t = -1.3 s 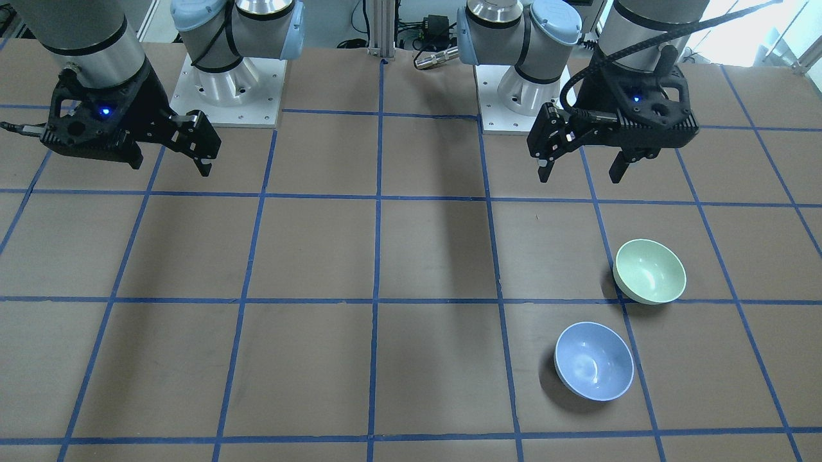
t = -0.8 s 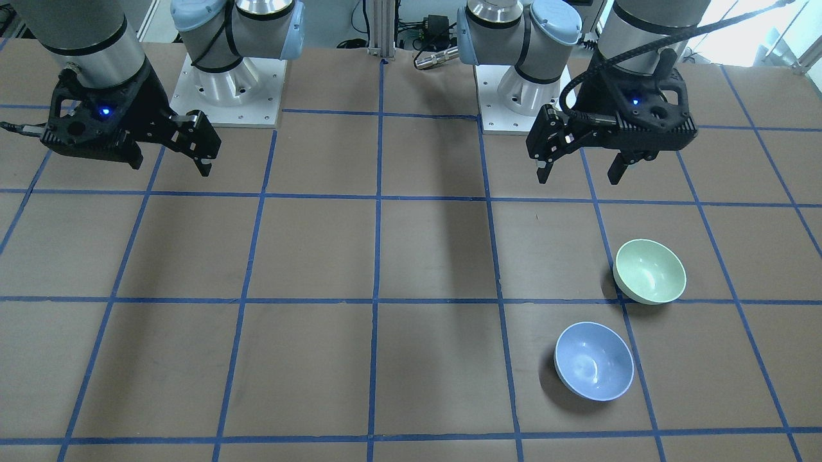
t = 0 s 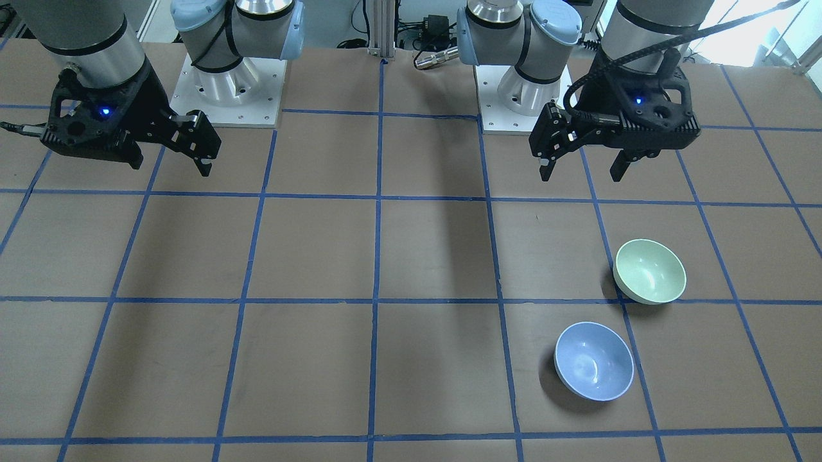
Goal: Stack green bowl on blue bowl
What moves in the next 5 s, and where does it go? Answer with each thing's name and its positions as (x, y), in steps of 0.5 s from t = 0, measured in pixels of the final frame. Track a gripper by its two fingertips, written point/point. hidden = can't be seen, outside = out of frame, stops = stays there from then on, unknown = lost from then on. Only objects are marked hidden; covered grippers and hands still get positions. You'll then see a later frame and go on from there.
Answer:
robot's left gripper: (609, 179)/(545, 178) (609, 179)/(545, 178) (613, 182)/(550, 181) (667, 209)/(607, 206) (688, 241)/(638, 234) (701, 261)/(658, 257) (706, 274)/(665, 273) (692, 276)/(654, 275) (685, 276)/(650, 274) (673, 282)/(650, 280) (666, 283)/(655, 281)

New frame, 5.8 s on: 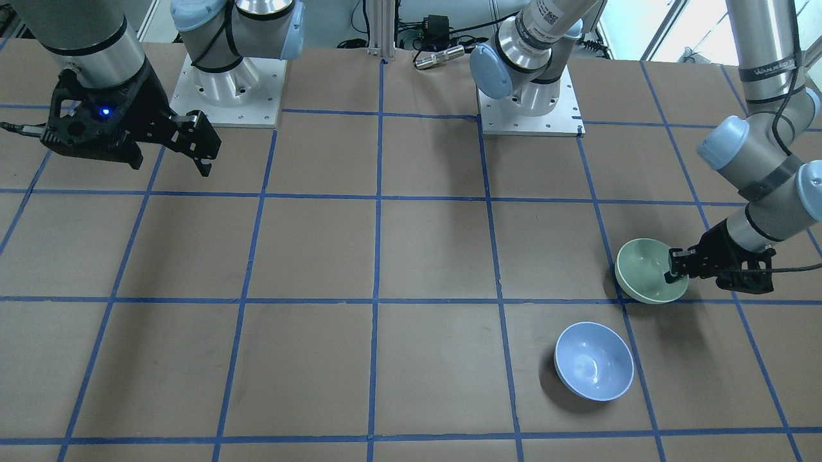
green bowl: (651, 271) (667, 268) (669, 275) (664, 287) (649, 307) (631, 328) (624, 339) (619, 348) (615, 353) (606, 356) (600, 358)
robot's left gripper: (668, 281)/(664, 280) (683, 278)/(681, 278) (703, 275)/(700, 275) (688, 296)/(685, 295) (656, 312)/(654, 312) (648, 333)/(646, 333) (645, 348)/(643, 347) (637, 354)/(635, 353) (634, 358)/(631, 357) (638, 357)/(625, 356) (655, 351)/(633, 349)

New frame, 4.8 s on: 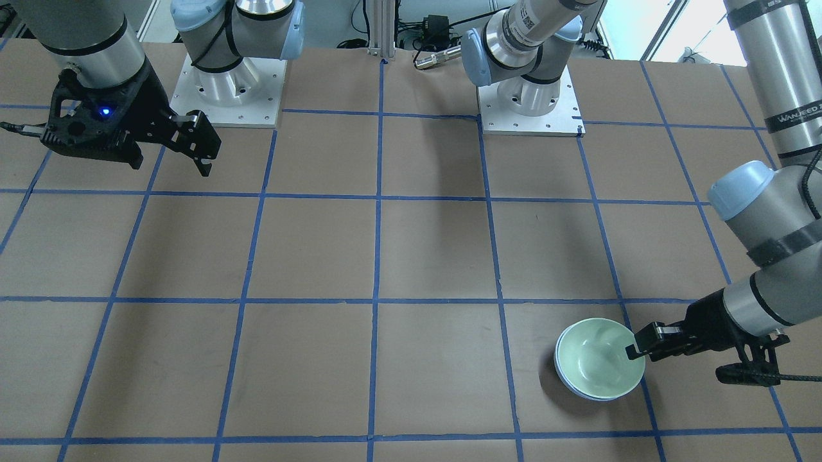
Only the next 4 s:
robot's left gripper: (647, 356)/(627, 354) (672, 319)/(640, 315) (640, 250)/(593, 248) (608, 184)/(551, 179) (613, 171)/(551, 166) (617, 169)/(553, 164) (620, 170)/(555, 165) (627, 171)/(562, 167) (631, 171)/(566, 168)

